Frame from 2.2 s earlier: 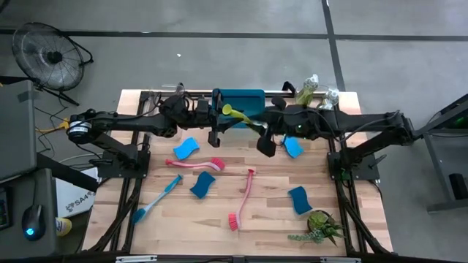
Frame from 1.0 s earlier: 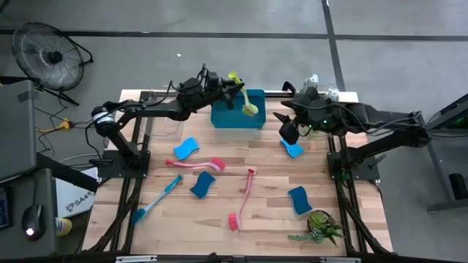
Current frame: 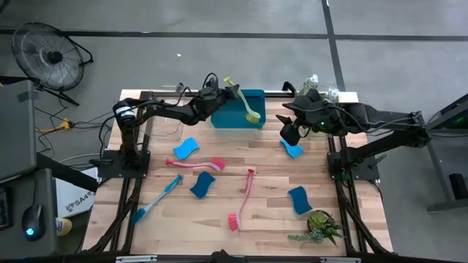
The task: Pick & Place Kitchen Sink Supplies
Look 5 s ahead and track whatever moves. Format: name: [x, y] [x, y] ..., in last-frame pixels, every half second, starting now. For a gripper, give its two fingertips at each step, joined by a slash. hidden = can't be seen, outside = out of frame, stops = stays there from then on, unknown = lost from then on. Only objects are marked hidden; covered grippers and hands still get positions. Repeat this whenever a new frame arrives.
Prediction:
robot's left gripper: [236, 85]/[238, 85] [234, 89]/[236, 88] [233, 92]/[239, 89] [233, 94]/[240, 92] [233, 100]/[239, 96] [222, 98]/[230, 95] [232, 83]/[242, 87] [237, 101]/[243, 112] [218, 114]/[221, 128] [203, 123]/[204, 138] [203, 129]/[203, 144]
robot's right gripper: [277, 116]/[283, 106] [277, 116]/[283, 106] [277, 116]/[283, 106] [277, 116]/[284, 107] [278, 116]/[285, 108] [278, 117]/[285, 109] [280, 124]/[286, 115] [283, 137]/[288, 128] [283, 139]/[290, 133] [277, 161]/[286, 157] [288, 163]/[299, 159]

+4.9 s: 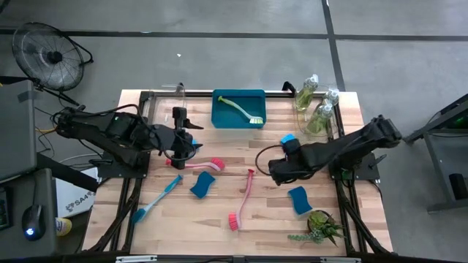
robot's right gripper: [287, 163]/[297, 160] [285, 159]/[299, 154] [289, 161]/[303, 157] [290, 154]/[304, 152] [285, 147]/[298, 144] [281, 152]/[294, 148] [279, 163]/[291, 160] [283, 165]/[293, 161] [287, 165]/[292, 163] [282, 164]/[283, 164] [258, 157]/[258, 157]

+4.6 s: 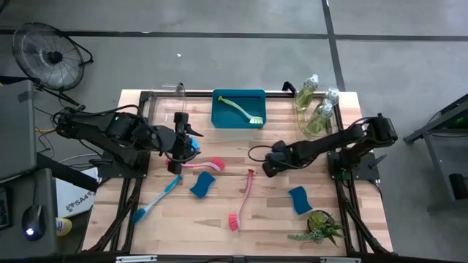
blue sponge: hidden [248, 137] [250, 137] [258, 142] [257, 137] [253, 135] [253, 135] [251, 127] [234, 120] [206, 116] [177, 113]
robot's left gripper: [203, 135]/[201, 151] [212, 131]/[211, 146] [231, 122]/[228, 137] [252, 123]/[246, 139] [254, 128]/[246, 143] [253, 130]/[248, 138] [250, 134]/[250, 135] [252, 131]/[252, 131] [228, 105]/[228, 105] [189, 94]/[189, 94] [172, 100]/[172, 100]
robot's right gripper: [278, 164]/[279, 164] [253, 154]/[254, 154] [255, 143]/[255, 143] [261, 148]/[261, 148] [260, 143]/[260, 143] [256, 139]/[256, 139] [255, 139]/[255, 139] [263, 138]/[261, 129] [291, 119]/[293, 109] [294, 115]/[297, 106] [294, 112]/[297, 103]

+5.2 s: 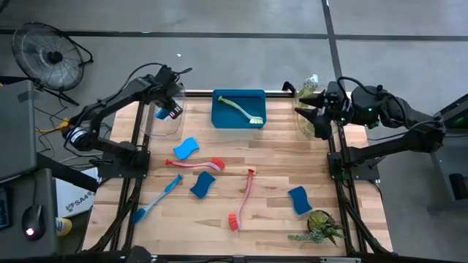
robot's left gripper: [170, 104]/[170, 104] [172, 107]/[173, 107] [169, 105]/[175, 109] [168, 83]/[176, 91] [178, 82]/[183, 92] [196, 106]/[196, 120] [207, 125]/[206, 139] [209, 132]/[208, 146] [213, 142]/[211, 157] [217, 148]/[214, 163] [216, 159]/[210, 174]
robot's right gripper: [294, 110]/[298, 102] [291, 111]/[295, 103] [290, 111]/[294, 103] [292, 108]/[297, 101] [294, 115]/[298, 109] [283, 137]/[288, 132] [288, 157]/[296, 153] [289, 170]/[297, 165] [288, 188]/[295, 184] [299, 192]/[307, 189] [293, 203]/[307, 197]

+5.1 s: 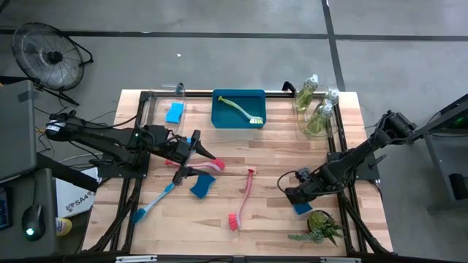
blue sponge: [300, 200] [300, 200] [301, 200] [303, 200] hidden hidden hidden [266, 140] [259, 129] [252, 123] [249, 119]
robot's left gripper: [216, 160]/[210, 175] [215, 162]/[209, 176] [215, 162]/[209, 176] [215, 162]/[209, 176] [216, 158]/[211, 173] [217, 150]/[214, 165] [218, 135]/[217, 148] [222, 136]/[221, 148] [228, 123]/[230, 134] [229, 114]/[231, 128] [239, 115]/[241, 129]
robot's right gripper: [294, 202]/[309, 197] [293, 203]/[307, 198] [294, 201]/[308, 196] [297, 198]/[307, 195] [298, 194]/[304, 192] [290, 186]/[291, 186] [273, 163]/[274, 162] [268, 136]/[269, 135] [261, 125]/[261, 124] [251, 121]/[252, 120] [247, 117]/[248, 116]

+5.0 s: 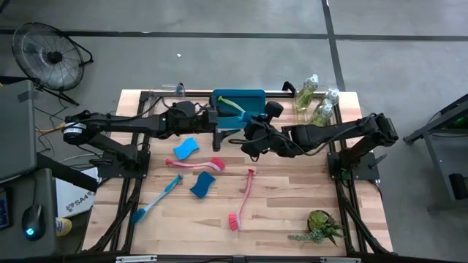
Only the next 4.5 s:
blue sponge: [249, 119] [249, 120] [249, 121] [248, 120] [230, 114] [194, 102] hidden [173, 101] [173, 104] [174, 108]
robot's left gripper: [239, 115]/[241, 129] [246, 116]/[246, 129] [246, 123]/[246, 123] [244, 125]/[244, 125] [220, 114]/[220, 114] [182, 101]/[182, 101] [170, 101]/[170, 101] [168, 99]/[168, 99] [168, 99]/[168, 101] [169, 98]/[170, 106]
robot's right gripper: [247, 117]/[248, 116] [247, 119]/[247, 117] [246, 120]/[247, 118] [248, 129]/[253, 121] [269, 138]/[275, 129] [272, 144]/[278, 135] stops

